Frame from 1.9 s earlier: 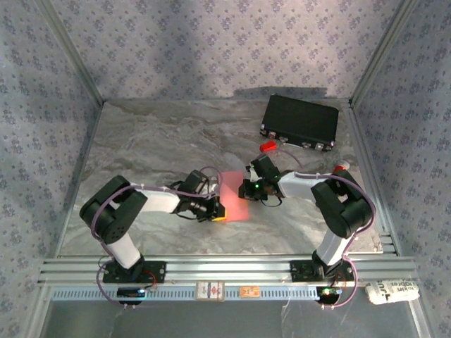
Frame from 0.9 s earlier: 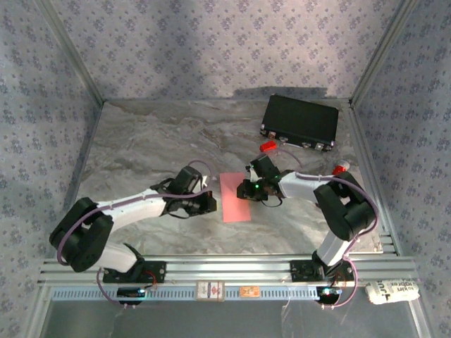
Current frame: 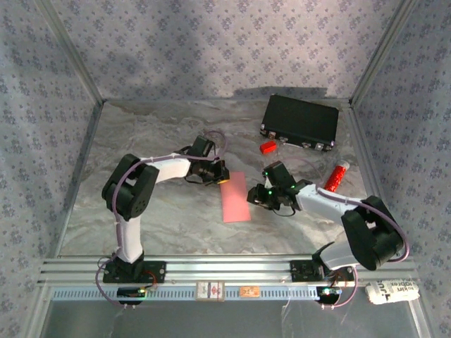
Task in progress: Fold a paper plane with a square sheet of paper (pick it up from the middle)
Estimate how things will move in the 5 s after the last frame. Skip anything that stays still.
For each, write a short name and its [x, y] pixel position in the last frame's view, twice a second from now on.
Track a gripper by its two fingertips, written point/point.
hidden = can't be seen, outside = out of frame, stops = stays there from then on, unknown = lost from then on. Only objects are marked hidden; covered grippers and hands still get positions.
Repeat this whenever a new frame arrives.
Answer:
pink folded paper: [235, 197] [235, 198] [235, 197] [235, 197] [235, 195] [236, 193] [239, 192] [242, 191] [242, 190] stops
robot's left gripper: [229, 179]/[229, 179] [226, 181]/[227, 181] [226, 181]/[227, 180] [227, 180]/[227, 180] [225, 174]/[232, 171] [217, 172]/[225, 170] [213, 180]/[219, 178] stops
robot's right gripper: [249, 200]/[255, 202] [247, 208]/[255, 211] [241, 205]/[248, 209] [240, 198]/[245, 202] [242, 198]/[243, 198] [244, 193]/[245, 194] [246, 190]/[246, 191] [250, 192]/[251, 193] [246, 186]/[249, 190] [249, 191]/[250, 192] [246, 188]/[247, 191]

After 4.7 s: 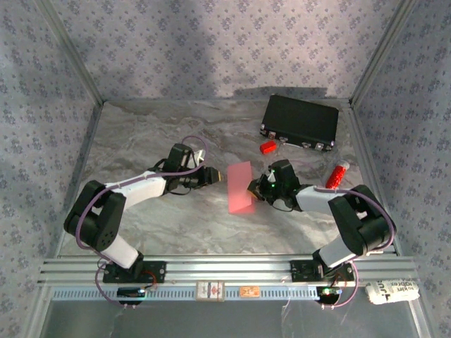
robot's left gripper: [214, 180]/[220, 178] [219, 181]/[226, 180] [234, 198]/[244, 207] [235, 199]/[247, 214] [237, 197]/[248, 211] [239, 196]/[247, 206] [242, 199]/[244, 201] [243, 199]/[243, 199] [242, 199]/[242, 199] [242, 200]/[242, 200] [241, 203]/[243, 204]
robot's right gripper: [247, 189]/[248, 190] [246, 188]/[249, 191] [245, 190]/[247, 192] [244, 187]/[246, 190] [244, 186]/[246, 189] [244, 186]/[246, 189] [244, 187]/[246, 189] [247, 185]/[251, 188] [254, 186]/[257, 189] [248, 199]/[250, 201] [245, 196]/[247, 198]

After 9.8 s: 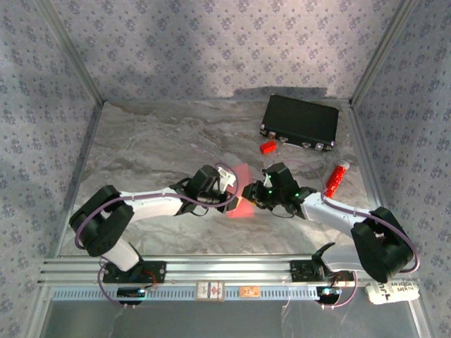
pink folded paper: [237, 188] [237, 188] [237, 188] [236, 188] [236, 188] [247, 194] [251, 195] [247, 193] [240, 192] [237, 193] [236, 193]
robot's right gripper: [242, 195]/[246, 198] [242, 193]/[245, 196] [243, 191]/[246, 194] [243, 191]/[246, 194] [243, 191]/[246, 194] [253, 197]/[256, 200] [256, 200]/[261, 204] [260, 197]/[264, 201] [249, 190]/[253, 193] [253, 189]/[258, 192] [250, 203]/[252, 204]

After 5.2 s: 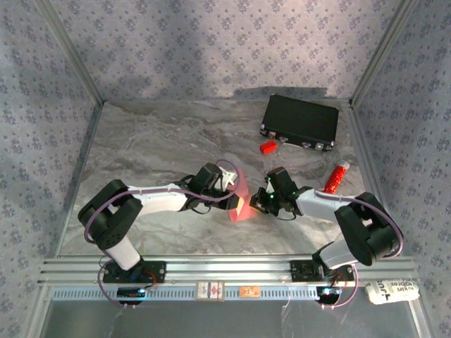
robot's left gripper: [239, 203]/[239, 203] [235, 202]/[235, 202] [232, 203]/[232, 203] [231, 204]/[231, 204] [232, 204]/[232, 204] [232, 203]/[232, 203] [230, 202]/[230, 202] stops

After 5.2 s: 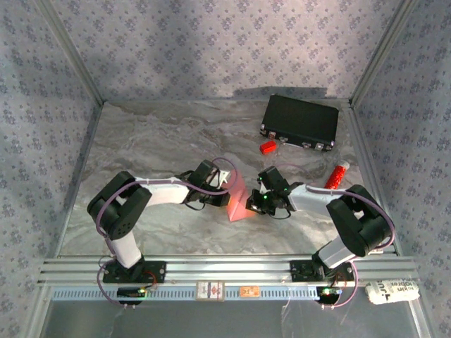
robot's right gripper: [247, 208]/[249, 208] [247, 208]/[249, 208] [247, 208]/[249, 208] [239, 200]/[240, 200] [230, 207]/[230, 207] [231, 209]/[231, 210] [238, 206]/[239, 206] [245, 210]/[245, 210] stops

